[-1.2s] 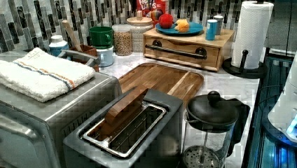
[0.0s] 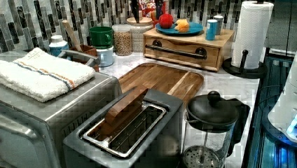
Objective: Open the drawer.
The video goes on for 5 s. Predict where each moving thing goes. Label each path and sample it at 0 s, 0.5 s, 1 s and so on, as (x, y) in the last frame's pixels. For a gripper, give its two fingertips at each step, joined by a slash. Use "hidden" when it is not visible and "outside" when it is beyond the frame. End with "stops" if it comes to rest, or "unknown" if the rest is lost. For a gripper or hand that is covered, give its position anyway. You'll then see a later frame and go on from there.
wooden drawer with black handle: (187, 46) (187, 46) (187, 46) (187, 46) (187, 46) (187, 46) (187, 46) (187, 46) (186, 47) (182, 51) (177, 55)
black robot gripper: (138, 22)/(158, 19) (143, 29)/(161, 25) (149, 36)/(164, 31) (154, 43)/(167, 37) (158, 52)/(169, 44) (160, 59)/(171, 50) (160, 60)/(173, 52) (161, 62)/(175, 53) (158, 62)/(174, 54) (151, 68)/(168, 59) (145, 74)/(162, 64)

